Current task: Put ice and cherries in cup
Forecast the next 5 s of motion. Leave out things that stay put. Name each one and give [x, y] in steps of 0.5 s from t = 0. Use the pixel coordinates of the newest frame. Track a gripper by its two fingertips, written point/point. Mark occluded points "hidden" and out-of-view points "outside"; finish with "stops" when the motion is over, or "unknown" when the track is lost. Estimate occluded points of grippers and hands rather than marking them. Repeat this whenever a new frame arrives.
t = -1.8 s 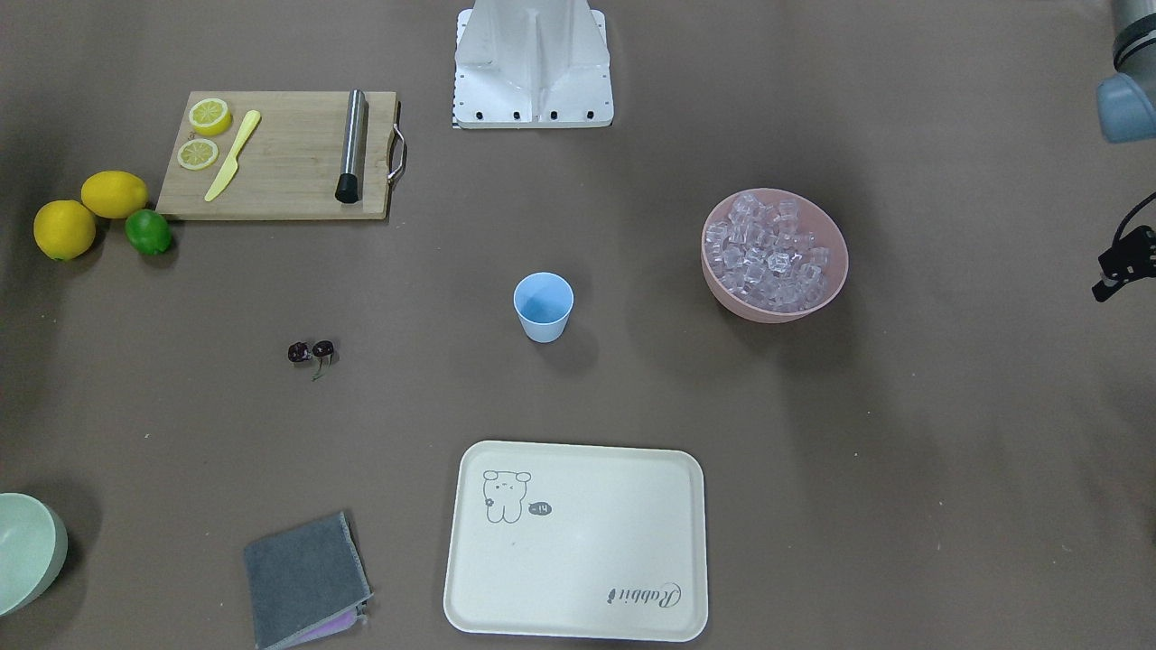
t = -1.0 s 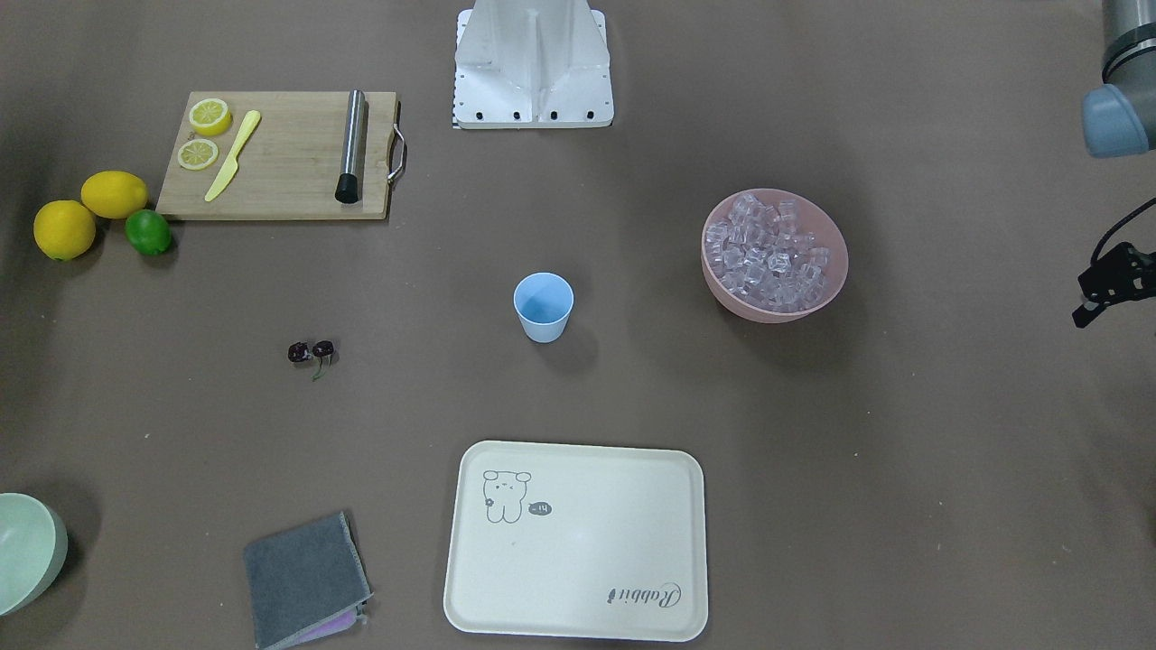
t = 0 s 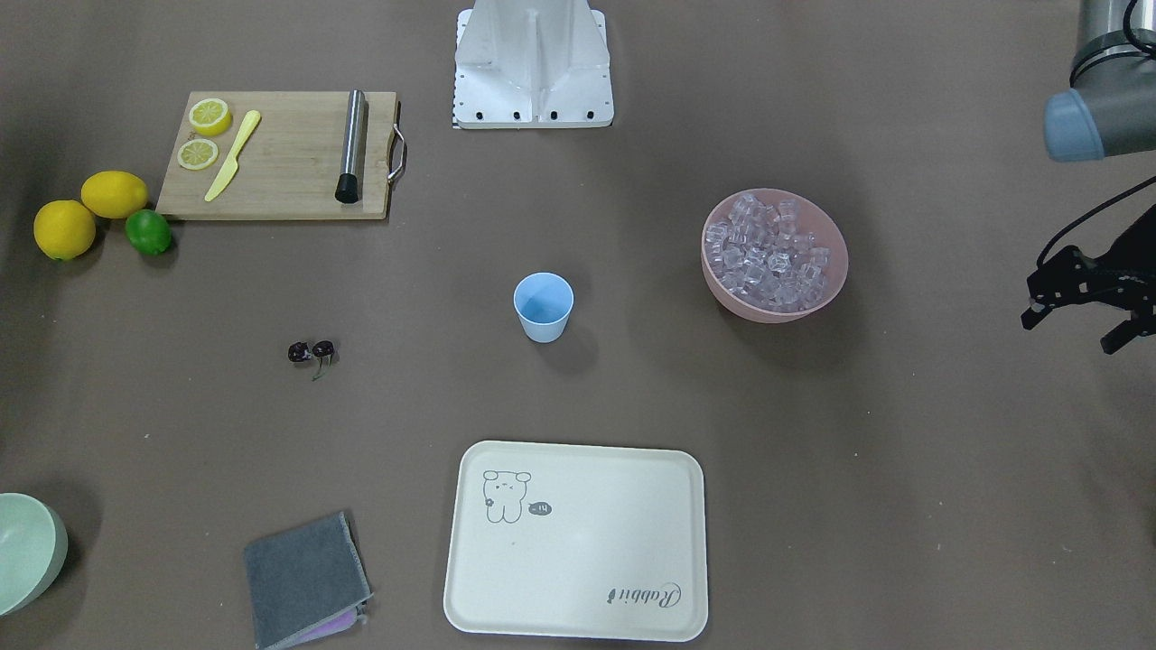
robot's left gripper: [1105, 347]/[1029, 325] [1093, 349]/[1018, 326] [1111, 353]/[1032, 333] [1112, 354]/[1032, 333] [1060, 330]/[977, 310] [909, 275]/[836, 262] [838, 258]/[774, 252] [818, 254]/[759, 249] [812, 262]/[754, 256] [810, 262]/[752, 256] [801, 258]/[747, 254]
robot's right gripper: outside outside [30, 322]/outside [221, 330]/[150, 342] [265, 329]/[194, 341] [213, 318]/[141, 331] [176, 327]/[100, 338] [166, 326]/[90, 337] [163, 324]/[87, 335] stops

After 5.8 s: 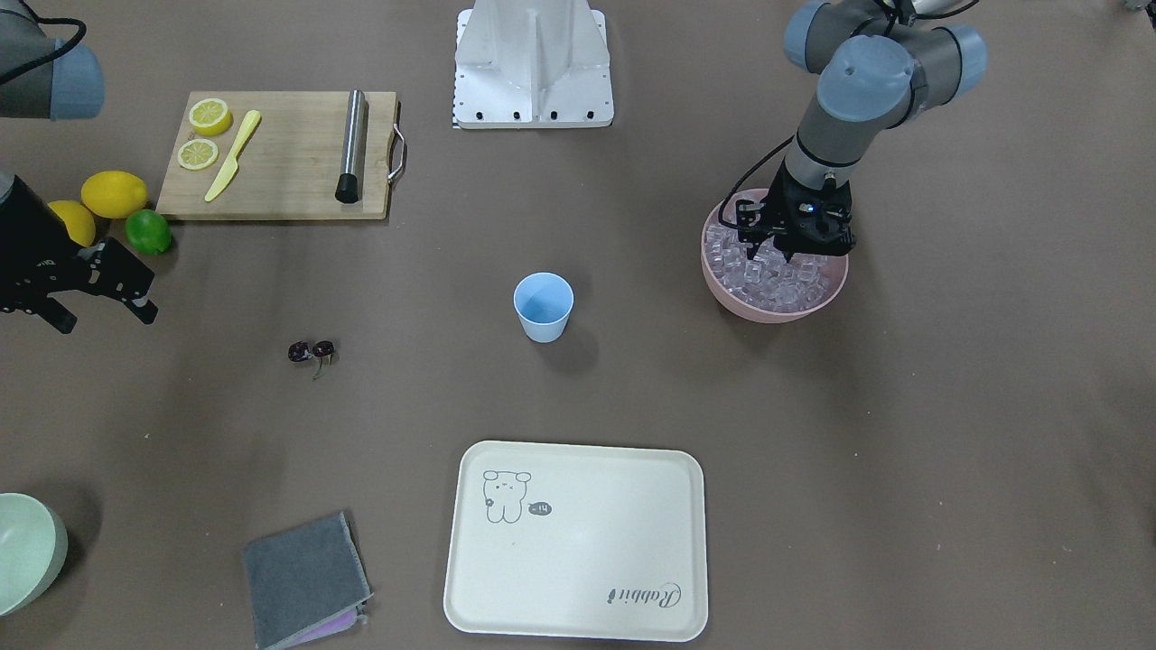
clear ice cube: [769, 255] [771, 246] [737, 244] [642, 256] [561, 268] [558, 282] [554, 296] [551, 309] stops
robot's left gripper: [785, 260]/[754, 257] [784, 256]/[753, 253] [777, 252]/[745, 247] [649, 283]/[613, 277] [574, 271]/[540, 266] [556, 288]/[522, 284] [557, 290]/[521, 286] [582, 291]/[522, 282] [714, 282]/[650, 273] [766, 274]/[705, 269] [782, 276]/[723, 270]

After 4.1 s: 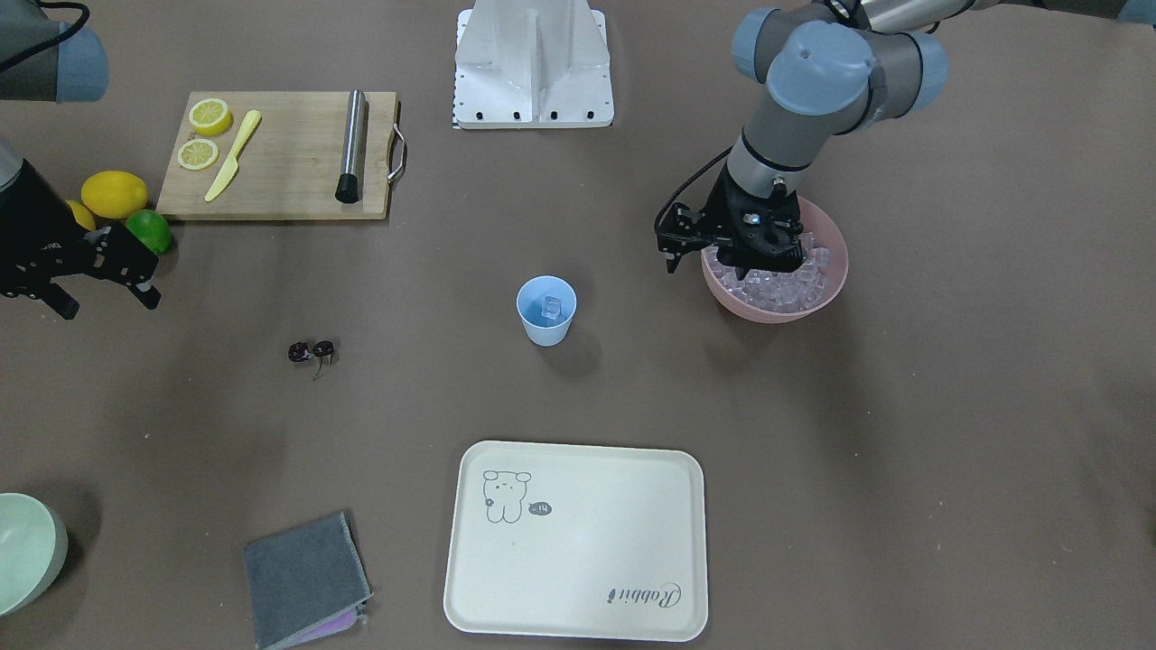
clear ice cube: [757, 273] [757, 273] [757, 273] [757, 273] [740, 273] [700, 274] [660, 274] [600, 276] [566, 285] [555, 298] [546, 311]
robot's left gripper: [735, 278]/[672, 270] [772, 274]/[712, 268] [782, 277]/[725, 271] [779, 279]/[732, 274] [776, 278]/[744, 276] [765, 275]/[750, 273] [723, 274]/[707, 272] [593, 283]/[576, 280] [560, 293]/[544, 291] [560, 299]/[535, 295] [659, 314]/[592, 301]
robot's right gripper: [154, 304]/[78, 313] [154, 306]/[77, 315] [156, 303]/[78, 313] [157, 301]/[80, 310] [163, 301]/[86, 311] [167, 301]/[90, 311] [176, 298]/[99, 309] [191, 297]/[115, 309] [190, 297]/[113, 308] [187, 296]/[111, 308] [228, 293]/[154, 306]

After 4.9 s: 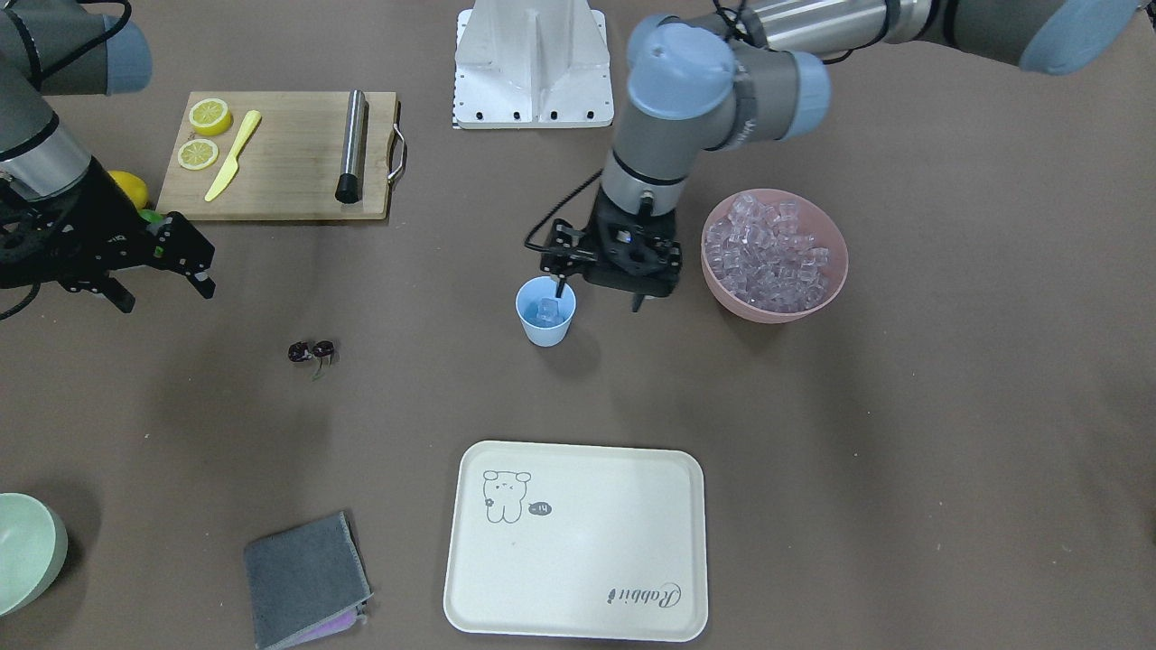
pair of dark cherries: [311, 352] [311, 352] [311, 352] [311, 352] [311, 352] [311, 352] [311, 352] [311, 352] [326, 347] [343, 341] [361, 335]
robot's left gripper: [631, 309]/[567, 296] [903, 356]/[828, 344] [1026, 370]/[947, 356] stops
robot's right gripper: [215, 294]/[141, 306] [322, 304]/[253, 316] [325, 342]/[263, 349] [335, 352]/[271, 359] [349, 349]/[285, 358] [345, 350]/[281, 360] [339, 353]/[281, 362] [329, 356]/[293, 362] [324, 357]/[296, 362] [323, 352]/[301, 355] [392, 335]/[370, 338]

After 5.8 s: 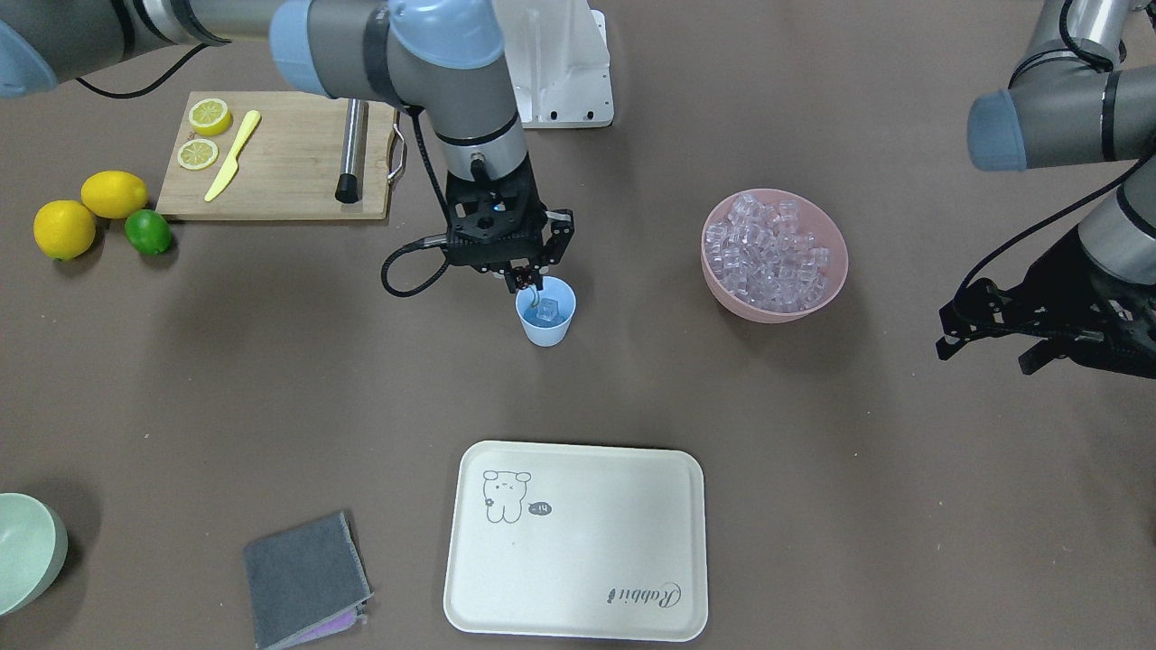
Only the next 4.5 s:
pair of dark cherries: [524, 282] [534, 282] [544, 283] [548, 292] [551, 303] [555, 312] stops
robot's left gripper: [1021, 367]/[943, 353] [1021, 367]/[943, 353] [1017, 367]/[940, 353] [1011, 365]/[934, 351] [1026, 363]/[949, 348] [1132, 357]/[1049, 339] outside outside outside outside
robot's right gripper: [536, 289]/[514, 291] [564, 290]/[543, 292] [558, 291]/[536, 293] [575, 285]/[520, 289] [467, 292]/[392, 302] [174, 296]/[89, 322] outside outside outside outside

